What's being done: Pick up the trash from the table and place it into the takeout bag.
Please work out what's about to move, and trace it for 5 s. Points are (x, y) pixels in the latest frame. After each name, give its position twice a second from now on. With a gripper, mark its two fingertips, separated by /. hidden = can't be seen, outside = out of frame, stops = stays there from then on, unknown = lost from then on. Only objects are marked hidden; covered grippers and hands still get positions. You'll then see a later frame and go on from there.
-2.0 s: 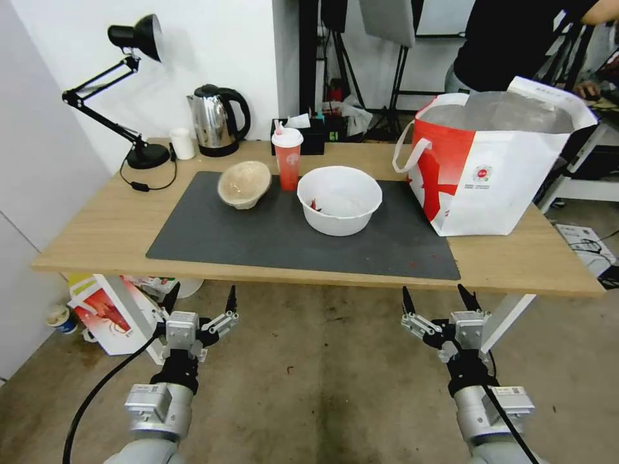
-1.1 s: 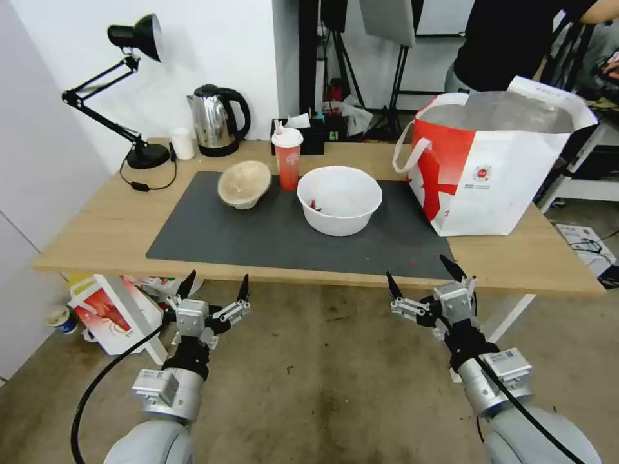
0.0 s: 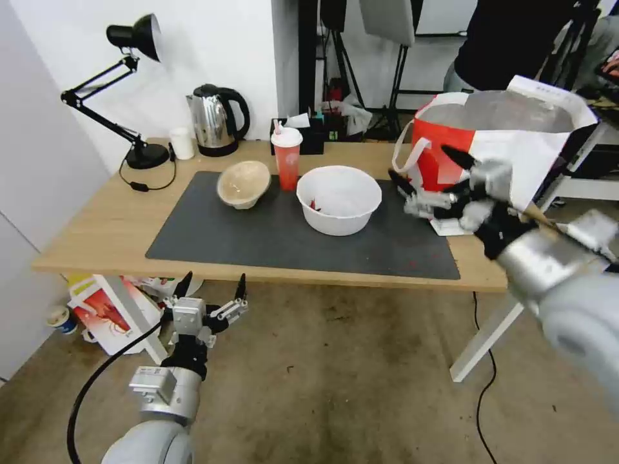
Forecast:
robot's left gripper: (194, 274)/(244, 276) (191, 284)/(240, 284) (190, 286)/(239, 286) (190, 287)/(238, 286) (192, 286)/(240, 285) (193, 286)/(242, 286) (194, 287)/(242, 287) (195, 288)/(243, 287) (197, 287)/(243, 286) (196, 286)/(243, 285) (193, 283)/(241, 282)
robot's right gripper: (442, 151)/(391, 176) (374, 141)/(337, 161) (328, 164)/(296, 190) (327, 174)/(299, 203) (335, 166)/(308, 195) (335, 177)/(309, 204) (329, 188)/(303, 214) (326, 197)/(301, 221) (326, 206)/(301, 230) (319, 213)/(303, 228) (311, 219)/(309, 221)

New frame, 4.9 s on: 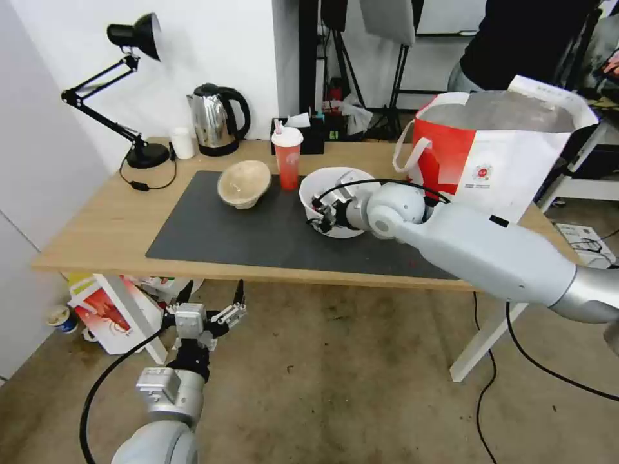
white plastic bowl: (341, 202) (340, 203) (347, 188) (353, 146) (370, 95) (410, 53) (469, 46) (498, 65) (483, 82) (473, 101) (471, 111)
robot's right gripper: (312, 218)/(308, 222) (309, 217)/(309, 218) (314, 196)/(314, 196) (320, 156)/(320, 156) (322, 88)/(322, 88) (364, 41)/(364, 41) (419, 33)/(419, 34) (456, 45)/(456, 45) (447, 72)/(446, 72) (436, 95)/(436, 95) (441, 110)/(440, 110)

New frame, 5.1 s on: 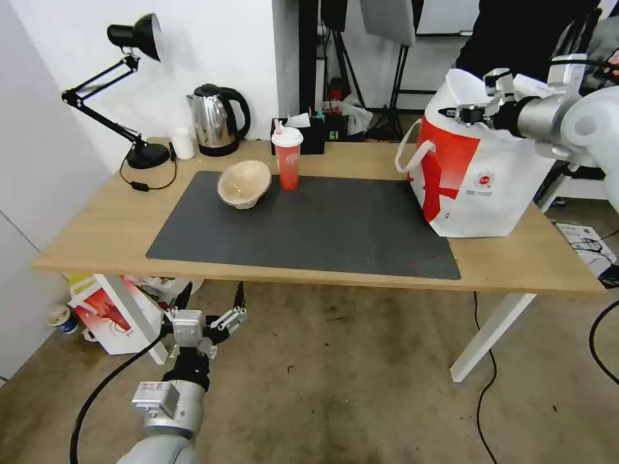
white plastic bowl: (471, 113) (467, 117) (464, 121) (466, 119) (460, 119) (451, 134) (450, 137) stops
robot's right gripper: (441, 111)/(441, 111) (436, 112)/(436, 112) (432, 122)/(432, 122) (443, 123)/(437, 123) (457, 118)/(432, 118) (470, 118)/(434, 118) (483, 87)/(446, 85) (492, 32)/(449, 33) (432, 114)/(387, 117) (406, 160)/(358, 166) (409, 185)/(358, 190)

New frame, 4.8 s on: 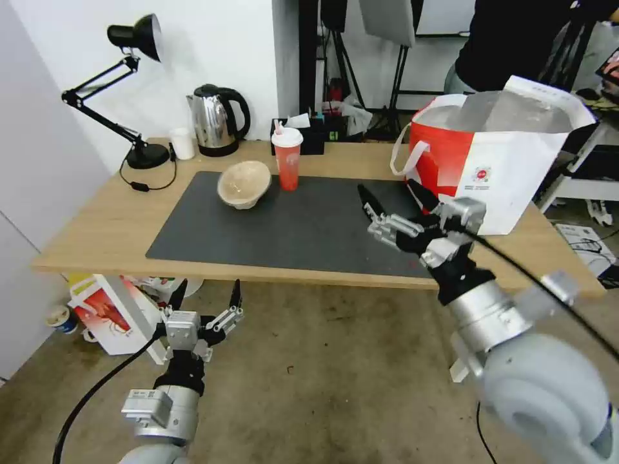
robot's right gripper: (409, 181)/(360, 186) (432, 185)/(377, 185) (479, 209)/(412, 203) (492, 242)/(422, 235) (481, 257)/(413, 255) (483, 271)/(416, 269) (475, 285)/(412, 283) (468, 293)/(408, 290) (465, 297)/(406, 295) (472, 274)/(408, 272) (407, 220)/(356, 232)

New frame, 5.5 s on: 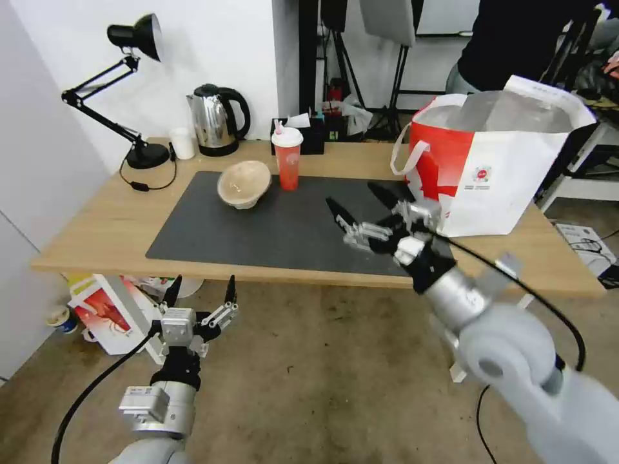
robot's right gripper: (368, 184)/(328, 199) (347, 158)/(310, 166) (327, 155)/(291, 162) (320, 159)/(283, 167) (322, 155)/(287, 161) (313, 146)/(279, 149) (308, 146)/(275, 151) (310, 147)/(278, 150) (308, 150)/(277, 153) (304, 155)/(273, 158) (304, 156)/(274, 159)

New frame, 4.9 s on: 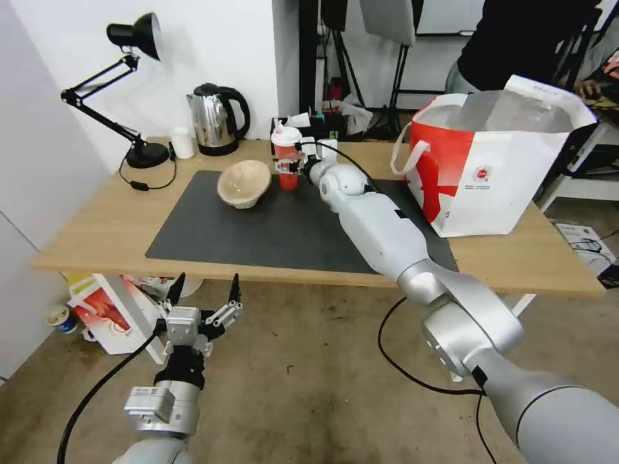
red cup with lid and straw: (287, 158) (287, 158) (286, 158) (296, 143) (322, 104) (419, 60) (458, 69) (496, 79) (526, 86) (522, 84) (518, 82)
robot's right gripper: (304, 156)/(274, 159) (300, 155)/(275, 158) (290, 159)/(279, 161) (289, 145)/(287, 145) (324, 105)/(322, 105) (433, 57)/(430, 58) (518, 46)/(516, 46) (539, 69)/(536, 69) (521, 94)/(518, 94) (500, 108)/(497, 108) (516, 85)/(514, 85)

